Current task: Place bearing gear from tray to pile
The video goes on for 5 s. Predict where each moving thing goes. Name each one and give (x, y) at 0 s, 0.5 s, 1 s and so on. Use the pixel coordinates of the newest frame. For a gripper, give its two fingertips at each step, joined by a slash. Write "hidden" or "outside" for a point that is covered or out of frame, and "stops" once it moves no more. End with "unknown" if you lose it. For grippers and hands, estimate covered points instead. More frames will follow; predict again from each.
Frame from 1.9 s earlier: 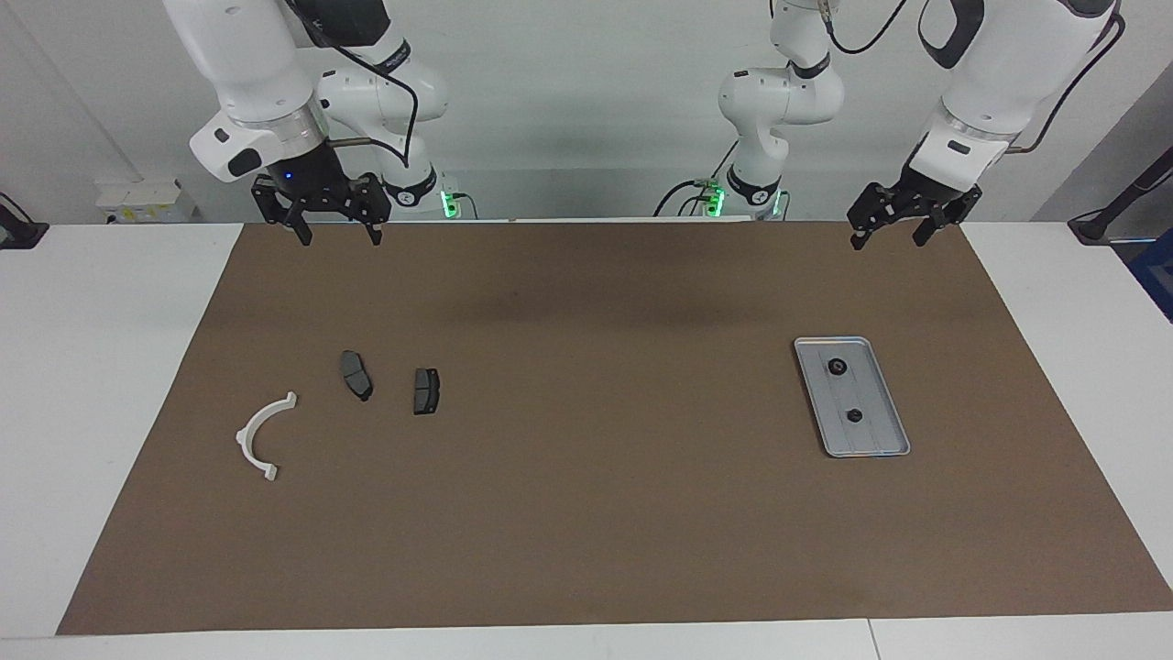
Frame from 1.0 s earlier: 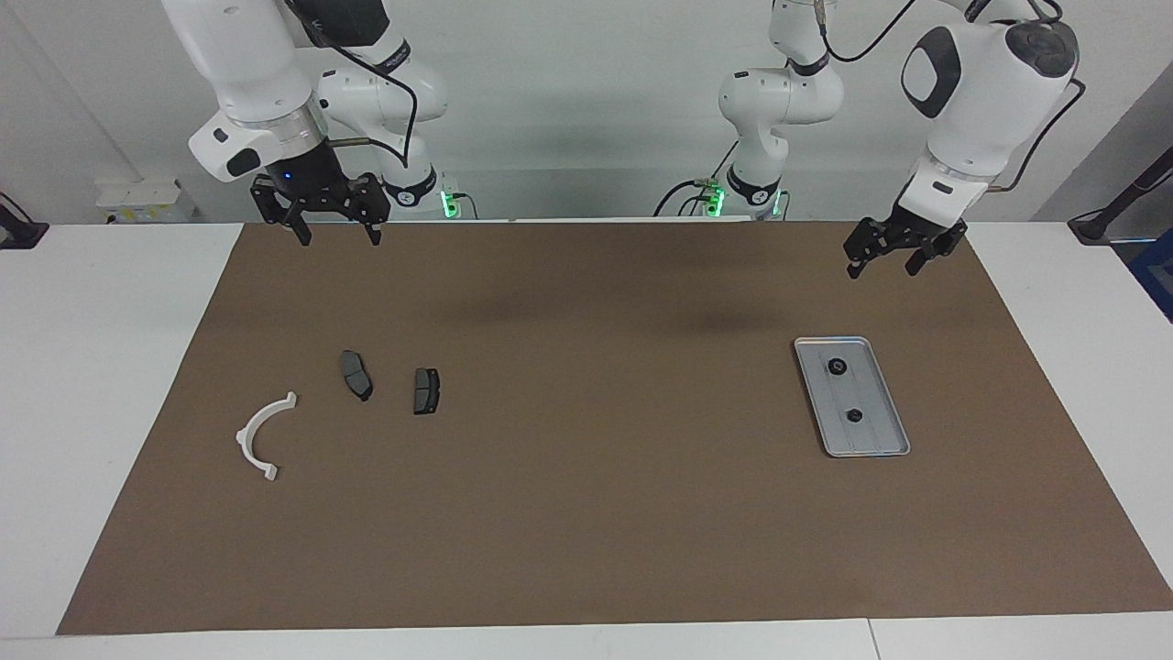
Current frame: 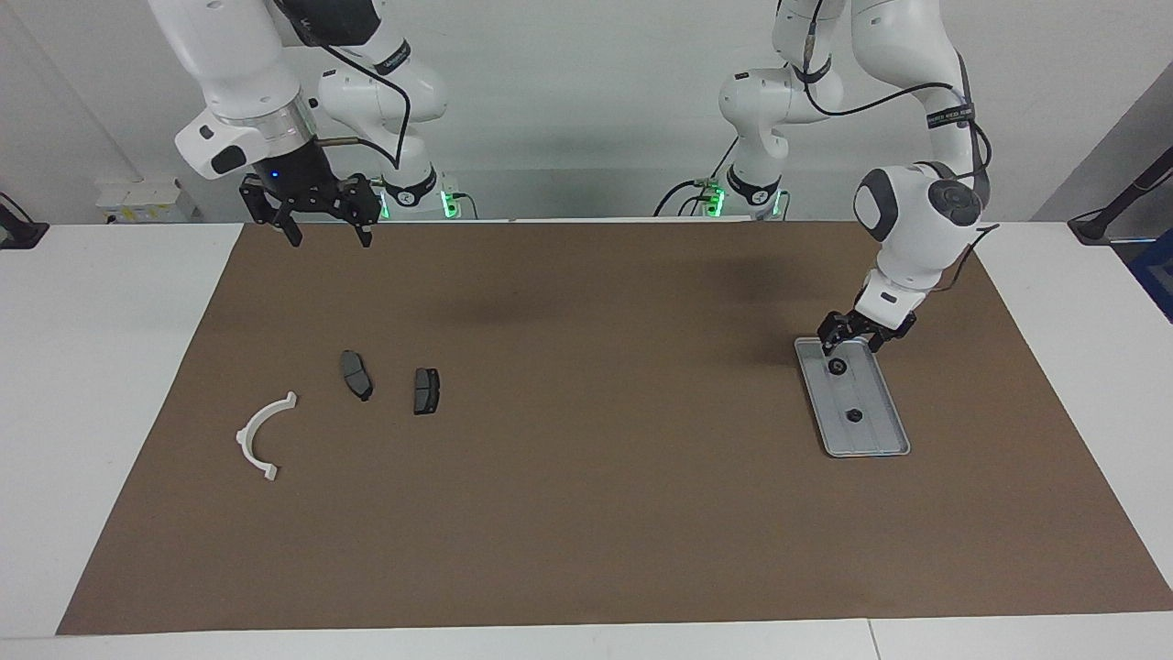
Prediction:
larger black bearing gear: (836, 367) (836, 367) (836, 367) (836, 367) (792, 364) (700, 354) (648, 363) stops
robot's left gripper: (829, 353)/(871, 349) (821, 361)/(861, 357) (819, 369)/(856, 366) (832, 370)/(849, 368) (822, 369)/(839, 366) (682, 352)/(698, 346) (642, 369)/(656, 361) (636, 376)/(657, 365) (679, 394)/(712, 378) (828, 400)/(863, 389) (846, 400)/(880, 393)
robot's right gripper: (300, 242)/(365, 242) (299, 240)/(364, 240) (299, 240)/(364, 240) (295, 239)/(359, 240) (298, 244)/(363, 244) (329, 287)/(390, 287) (386, 347)/(441, 351) (402, 372)/(456, 375) (404, 378)/(457, 381) (457, 363)/(508, 370) (544, 337)/(593, 349)

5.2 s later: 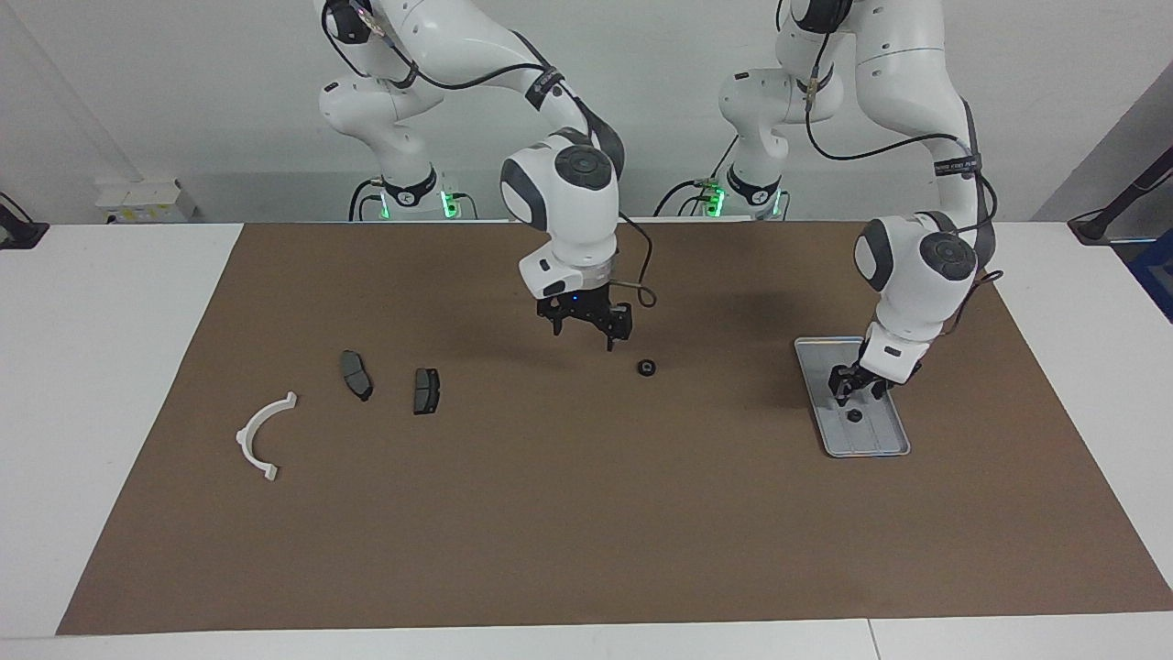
larger black bearing gear: (645, 367) (645, 367) (645, 367) (645, 367) (645, 367) (647, 368) (638, 369) (535, 377) (363, 412) (339, 435) (341, 472)
smaller black bearing gear: (854, 414) (854, 414) (854, 414) (854, 414) (863, 410) (863, 403) (837, 403) (731, 394) (648, 384) (639, 387) (638, 387)
robot's left gripper: (843, 403)/(876, 396) (843, 405)/(877, 399) (842, 411)/(875, 405) (846, 412)/(856, 411) (861, 404)/(871, 402) (855, 398)/(865, 396) (810, 401)/(820, 398) (716, 389)/(725, 385) (640, 384)/(648, 379) (630, 386)/(638, 381) (626, 389)/(644, 379)
robot's right gripper: (561, 334)/(609, 348) (608, 356)/(653, 376) (624, 365)/(671, 382) (622, 366)/(666, 382) (627, 364)/(666, 378) (637, 370)/(653, 376) (626, 371)/(642, 378) (511, 375)/(531, 380) (351, 417)/(373, 416) (331, 462)/(352, 460) (333, 479)/(353, 476)

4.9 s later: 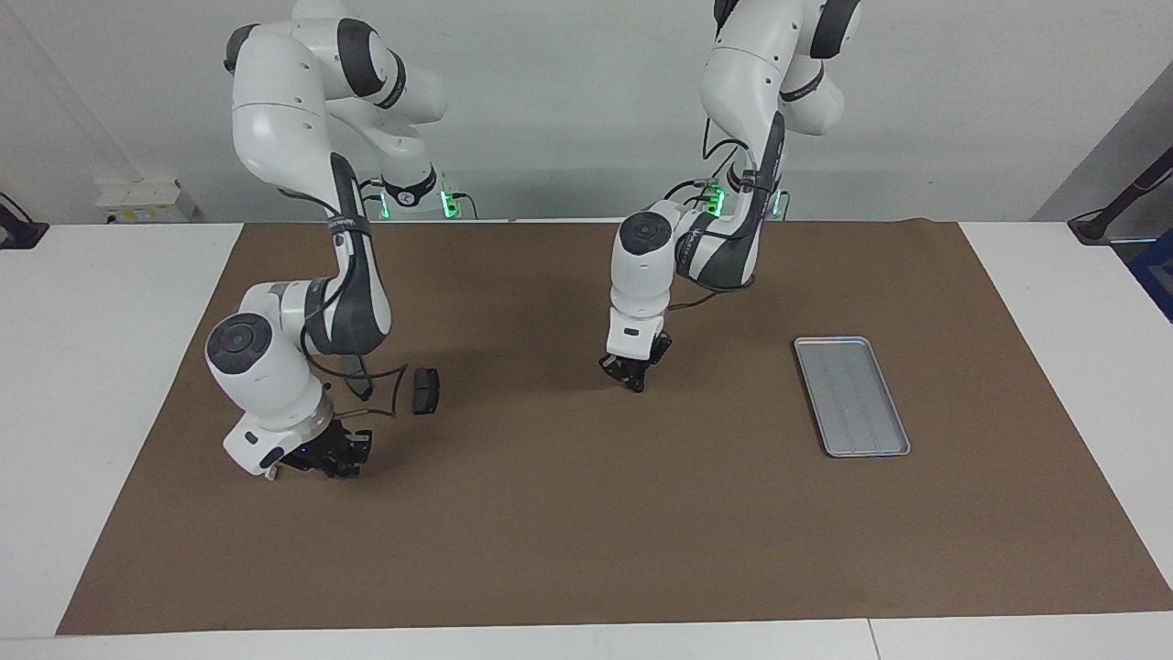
smaller black bearing gear: (638, 387) (638, 387) (638, 387) (638, 387) (638, 387) (638, 387) (638, 387) (637, 386) (635, 385) (573, 395) (482, 417)
robot's left gripper: (628, 387)/(640, 381) (660, 402)/(700, 384) (848, 354)/(898, 343) (940, 275)/(994, 264) (918, 246)/(972, 237) (903, 237)/(960, 231) stops
robot's right gripper: (334, 478)/(354, 475) (328, 479)/(357, 476) (328, 454)/(385, 446) (462, 377)/(516, 393) (567, 342)/(612, 366) (602, 361)/(645, 384) (612, 365)/(654, 386) (615, 375)/(644, 390) (630, 384)/(640, 390) (589, 387)/(601, 393) (448, 420)/(463, 422)

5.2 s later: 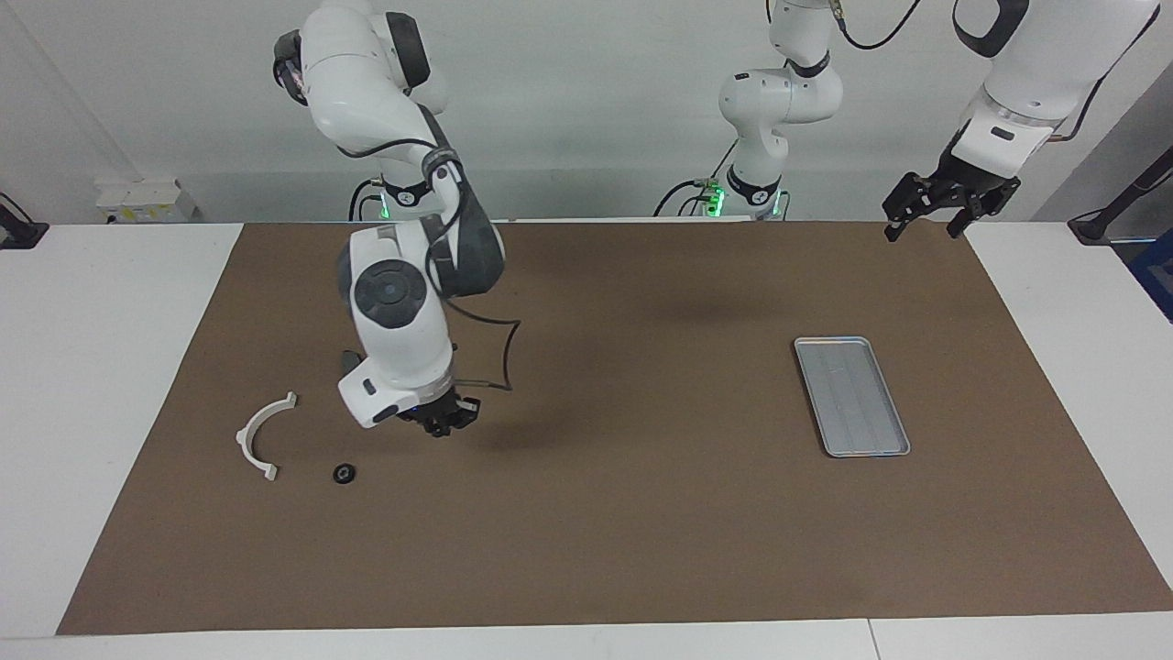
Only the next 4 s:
smaller black bearing gear: (438, 431) (395, 465) stops
robot's right gripper: (398, 447)/(413, 448) (391, 466)/(405, 466) (388, 466)/(406, 466) (360, 457)/(416, 457) (343, 446)/(401, 447) (311, 348)/(375, 351) (304, 206)/(370, 210) stops

